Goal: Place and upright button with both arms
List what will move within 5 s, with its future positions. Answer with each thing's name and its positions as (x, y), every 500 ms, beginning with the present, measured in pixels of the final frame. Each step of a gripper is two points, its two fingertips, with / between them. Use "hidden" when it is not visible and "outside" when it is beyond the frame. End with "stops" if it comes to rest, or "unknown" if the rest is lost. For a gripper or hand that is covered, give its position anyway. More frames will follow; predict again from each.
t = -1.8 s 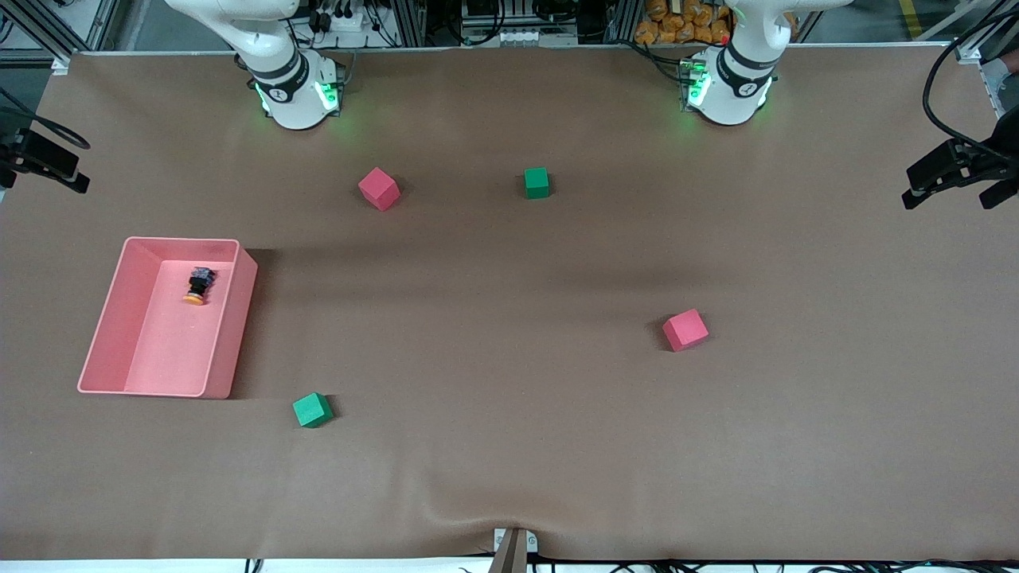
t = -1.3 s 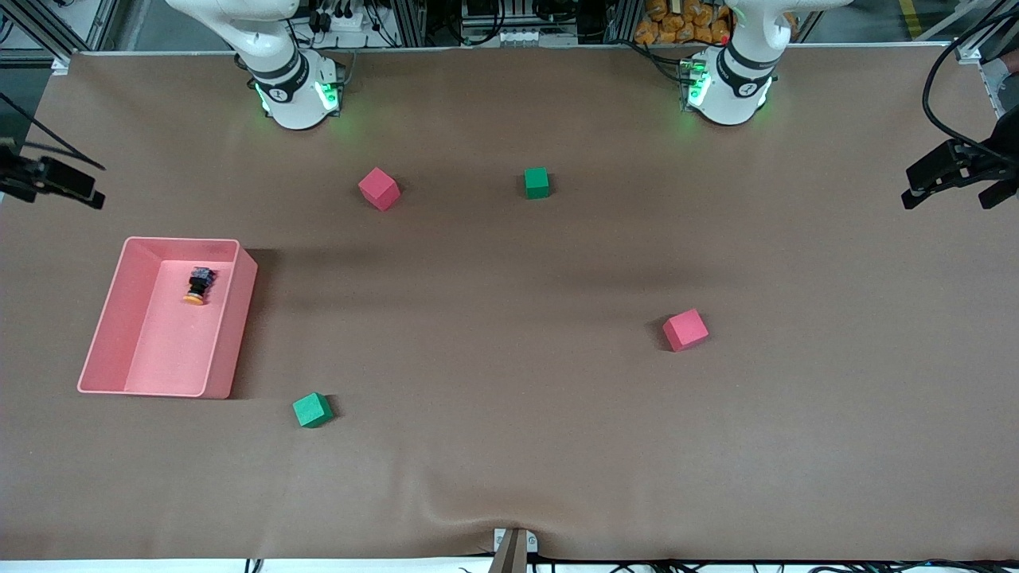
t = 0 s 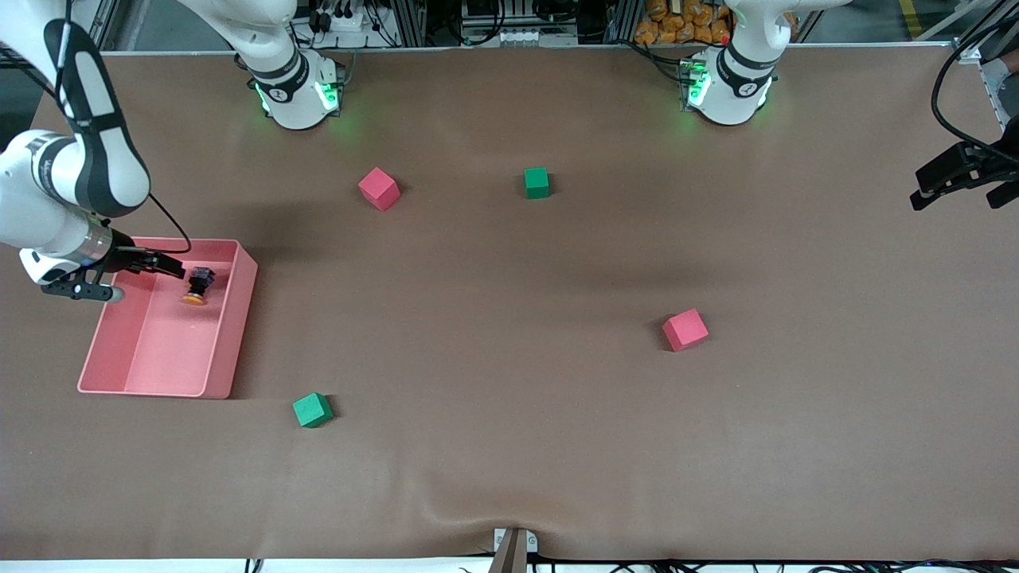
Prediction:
robot's right gripper: (139, 269)/(180, 274) (158, 274)/(197, 275) (169, 276)/(207, 276) (167, 276)/(206, 275) (167, 273)/(205, 273) (189, 270)/(226, 272) (192, 269)/(229, 271) (193, 269)/(229, 272) (185, 266)/(221, 270) (188, 267)/(224, 270) (194, 269)/(223, 271)

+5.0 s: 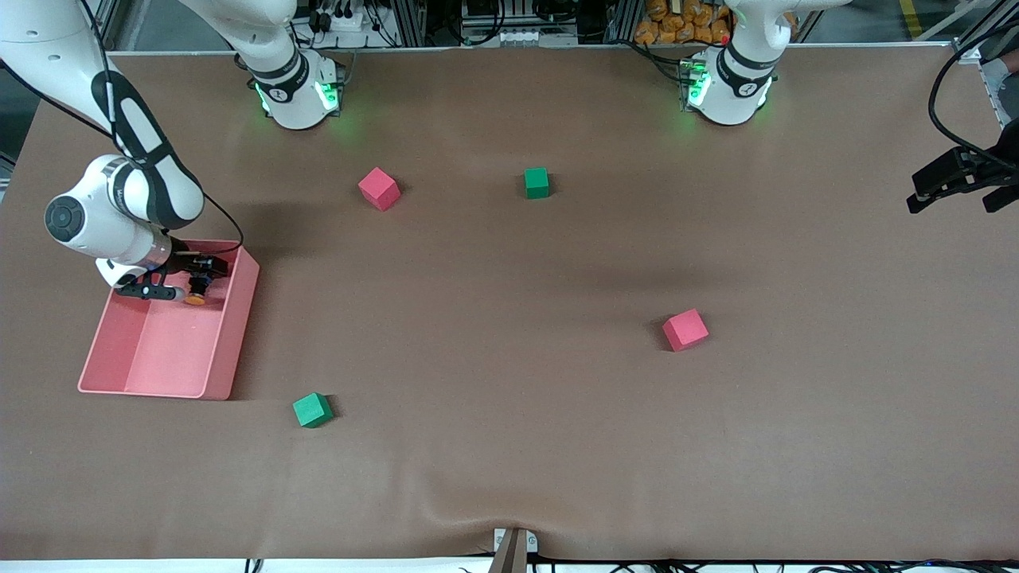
black push button with orange cap: (199, 285) (188, 292) (177, 299) (204, 318) (305, 330) (416, 340) (486, 329) (513, 321) stops
robot's left gripper: (914, 208)/(985, 206) (914, 208)/(985, 206) (914, 208)/(985, 206) (913, 209)/(984, 207) (910, 211)/(980, 209) (907, 214)/(977, 212) (904, 217)/(973, 215) (899, 219)/(968, 218) (878, 221)/(946, 223) (825, 245)/(889, 252) (763, 255)/(822, 262)
robot's right gripper: (195, 269)/(223, 271) (204, 271)/(219, 272) (183, 280)/(200, 281) (195, 302)/(215, 299) (291, 317)/(311, 310) (403, 328)/(422, 322) (483, 311)/(500, 306) (500, 309)/(517, 304) (493, 316)/(533, 304) (447, 322)/(493, 314) (372, 339)/(423, 338)

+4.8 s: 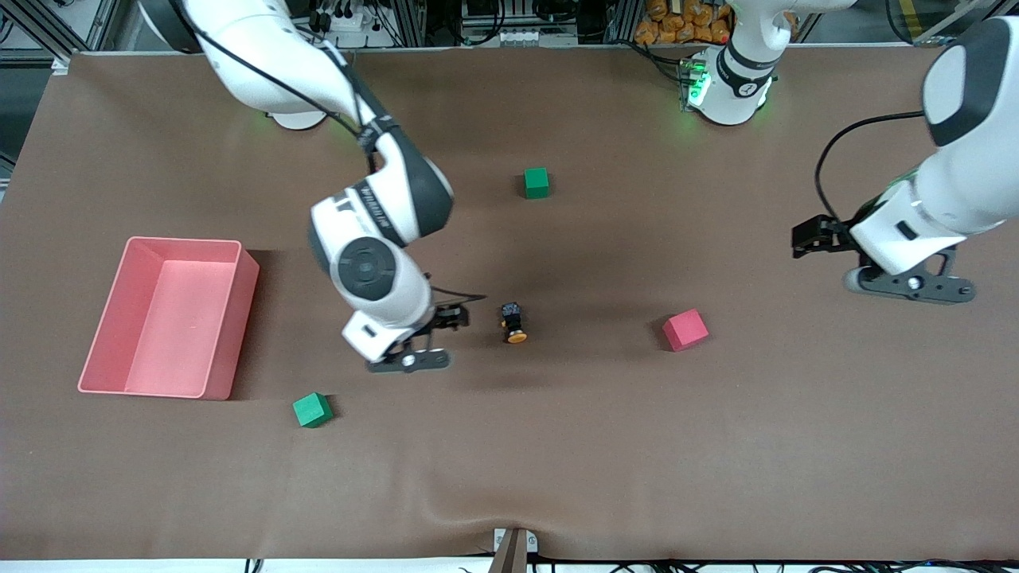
robot's left gripper: (795, 254)/(857, 261) (714, 258)/(771, 260) (650, 263)/(701, 261) (586, 289)/(634, 286) (546, 303)/(591, 297) (509, 308)/(552, 300) (497, 323)/(537, 312) (496, 323)/(532, 313) (494, 319)/(527, 310) (498, 319)/(526, 313) (503, 319)/(522, 315)
robot's right gripper: (403, 330)/(452, 326) (353, 334)/(404, 334) (344, 328)/(395, 327) (341, 328)/(393, 328) (321, 334)/(373, 331) (288, 336)/(340, 330) (202, 325)/(257, 317) (134, 297)/(194, 289) (73, 247)/(139, 243) (48, 216)/(115, 215) (45, 207)/(112, 206)

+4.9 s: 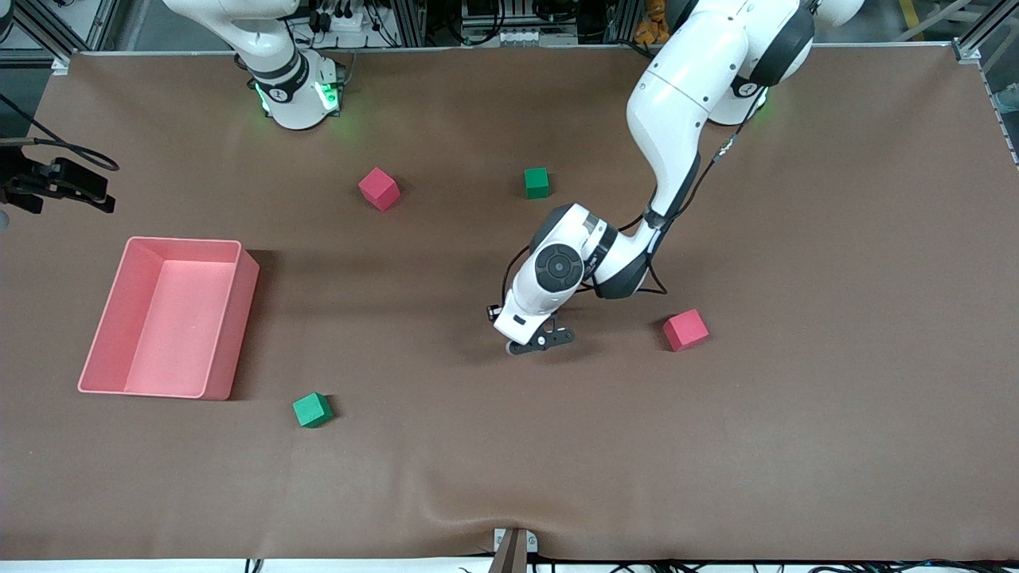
black push button with orange cap: hidden hidden hidden (515, 313) (517, 302) (522, 291) (525, 277) (524, 268) stops
robot's left gripper: (502, 320)/(523, 315) (500, 321)/(519, 317) (496, 315)/(516, 311) (496, 309)/(516, 303) (492, 304)/(511, 295) (511, 293)/(526, 281) (512, 280)/(527, 267) (515, 279)/(530, 267) stops

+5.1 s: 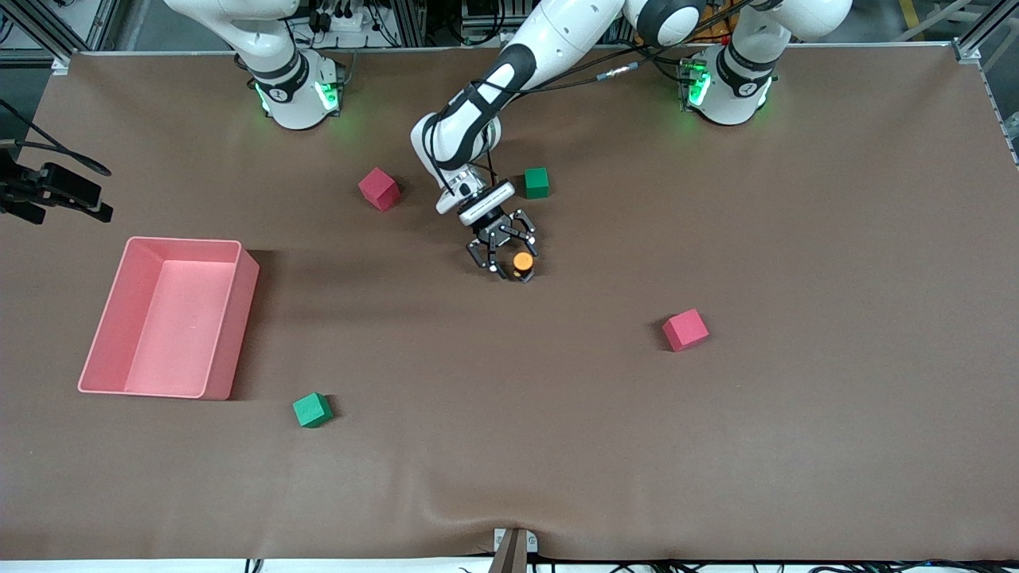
robot's left gripper: (508, 278)/(535, 258) (489, 260)/(521, 238) (480, 240)/(515, 215) (523, 278)/(564, 250) (594, 324)/(642, 296) (673, 354)/(729, 334) (785, 317)/(849, 305) (836, 222)/(901, 213) (902, 197)/(968, 193) (894, 198)/(962, 197) (887, 197)/(955, 198)

